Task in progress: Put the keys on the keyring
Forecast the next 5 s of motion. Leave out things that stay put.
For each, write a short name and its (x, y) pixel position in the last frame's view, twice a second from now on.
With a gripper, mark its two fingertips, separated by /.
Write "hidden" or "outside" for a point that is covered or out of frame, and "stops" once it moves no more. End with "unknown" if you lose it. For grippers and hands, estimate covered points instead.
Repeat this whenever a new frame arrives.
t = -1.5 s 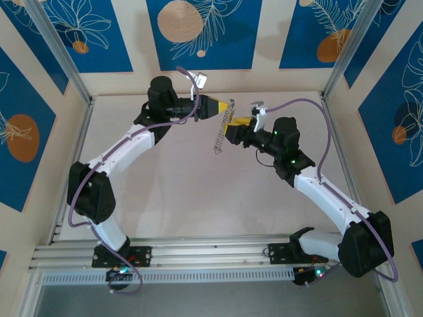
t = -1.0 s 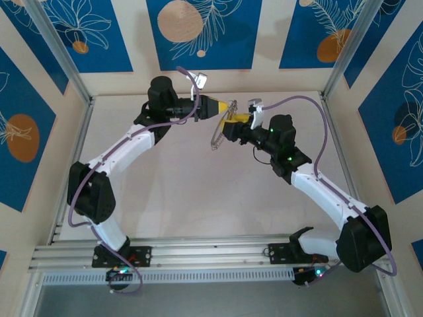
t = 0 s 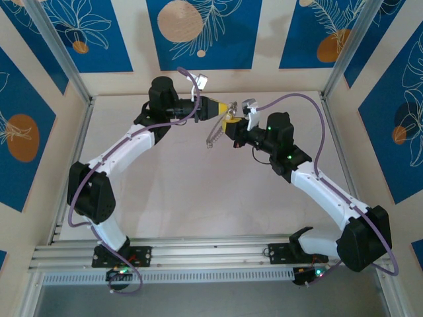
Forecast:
metal key holder plate with rings: (221, 125) (218, 122) (215, 120) (214, 119) (214, 118) (215, 117) (216, 119) stops
key with yellow tag: (229, 114) (226, 113) (223, 112) (222, 114) (219, 109) stops
robot's left gripper: (227, 107)/(227, 107) (226, 106)/(226, 106) (225, 104)/(225, 104) (221, 101)/(221, 101) (217, 95)/(217, 95) (218, 94)/(219, 94) stops
robot's right gripper: (223, 122)/(223, 122) (216, 123)/(217, 123) (216, 128)/(223, 123) (246, 109)/(252, 108) (231, 101)/(234, 101) (226, 95)/(229, 95) (223, 93)/(226, 93) (222, 94)/(224, 94) (224, 97)/(226, 97) (229, 96)/(231, 97) (225, 96)/(225, 96)

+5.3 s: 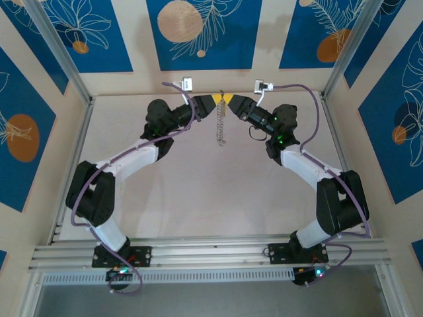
metal key holder plate with rings: (221, 119) (221, 120) (221, 121) (221, 122) (220, 123) (224, 122) (226, 123) (226, 127) (224, 128) (223, 129) (221, 128)
key with yellow tag: (223, 109) (224, 110) (225, 110) (224, 110) (224, 111) (228, 112) (230, 113) (229, 115) stops
robot's left gripper: (221, 96)/(221, 96) (222, 97)/(222, 97) (222, 98)/(222, 98) (222, 98)/(222, 98) (222, 98)/(222, 98) (215, 93)/(217, 94) (217, 96)/(218, 100) (218, 102)/(220, 105) (220, 102)/(221, 104) (222, 102)/(223, 104) (224, 105)/(224, 105)
robot's right gripper: (224, 95)/(225, 96) (236, 92)/(237, 92) (228, 94)/(229, 94) (225, 94)/(226, 95) (224, 95)/(225, 95) (227, 98)/(227, 98) (227, 98)/(227, 98) (226, 101)/(226, 101) stops

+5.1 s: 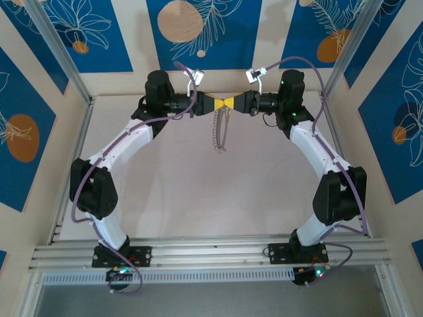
metal key holder plate with rings: (220, 127) (224, 125) (223, 125) (218, 123) (214, 122) (213, 118) (220, 123) stops
key with yellow tag: (227, 116) (225, 115) (225, 115) (223, 114) (221, 111) (222, 109) (224, 113) (223, 114) stops
robot's left gripper: (224, 104)/(224, 104) (224, 101)/(224, 101) (222, 99)/(222, 99) (222, 99)/(222, 99) stops
robot's right gripper: (224, 102)/(224, 102) (241, 104)/(243, 102) (225, 115)/(230, 114) (221, 117)/(227, 114) (216, 116)/(217, 116) (214, 117)/(215, 116) (223, 117)/(228, 114) (237, 100)/(241, 99) (229, 100)/(231, 99) (225, 98)/(226, 97) (223, 97)/(223, 97)

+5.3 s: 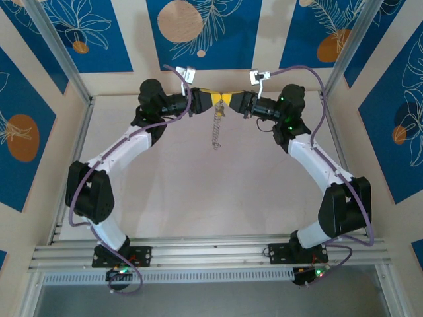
key with yellow tag: (220, 112) (225, 112) (225, 118) (224, 119) (223, 120) (223, 119) (225, 115) stops
robot's left gripper: (220, 95)/(220, 97) (213, 94)/(214, 97) (213, 100)/(214, 103) (218, 103)/(219, 106) (222, 106)/(222, 107) (223, 105)/(223, 105) (224, 102)/(224, 102) stops
robot's right gripper: (223, 96)/(223, 96) (227, 97)/(227, 96) (225, 103)/(225, 103) (223, 104)/(223, 104) (222, 104)/(222, 104) (223, 103)/(224, 101) (239, 110)/(241, 107) (226, 119)/(230, 115) (222, 120)/(225, 116) (223, 115)/(223, 115) (224, 115)/(225, 115)

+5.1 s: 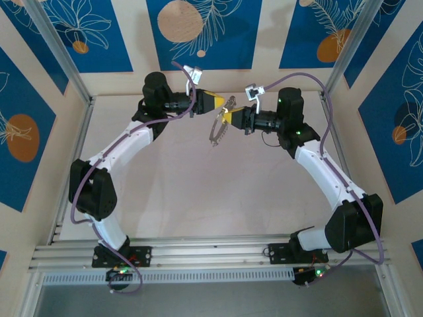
metal key holder plate with rings: (222, 122) (222, 128) (223, 124) (226, 127) (221, 128) (217, 116) (210, 138) (208, 146) (208, 150) stops
key with yellow tag: (226, 114) (229, 113) (232, 108) (233, 109) (229, 111) (223, 110) (219, 152) (214, 165) (211, 172) stops
robot's left gripper: (224, 101)/(224, 101) (224, 103)/(224, 103) (225, 104)/(225, 104) (224, 105)/(225, 107) (208, 105)/(212, 107) (194, 110)/(199, 113) (193, 120)/(198, 122) (189, 126)/(194, 128) (166, 120)/(183, 125) (123, 129)/(150, 131) (123, 153)/(147, 155)
robot's right gripper: (225, 115)/(226, 115) (231, 111)/(231, 110) (234, 106)/(234, 106) (235, 107)/(235, 107) (230, 109)/(231, 109) (224, 108)/(224, 108) (218, 151)/(219, 151) (210, 167)/(215, 168) (232, 138)/(247, 138) (274, 123)/(296, 128) (275, 140)/(297, 143)

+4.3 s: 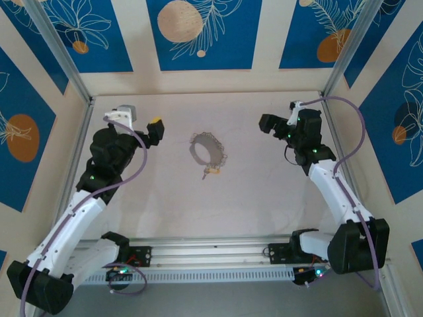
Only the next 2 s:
robot's left gripper: (131, 115)/(158, 118) (123, 148)/(148, 150) (129, 153)/(152, 155) (128, 148)/(150, 151) (128, 149)/(151, 151)
robot's right gripper: (264, 118)/(285, 123) (277, 139)/(300, 143) (269, 152)/(291, 153) (267, 148)/(288, 148) (266, 148)/(287, 148)

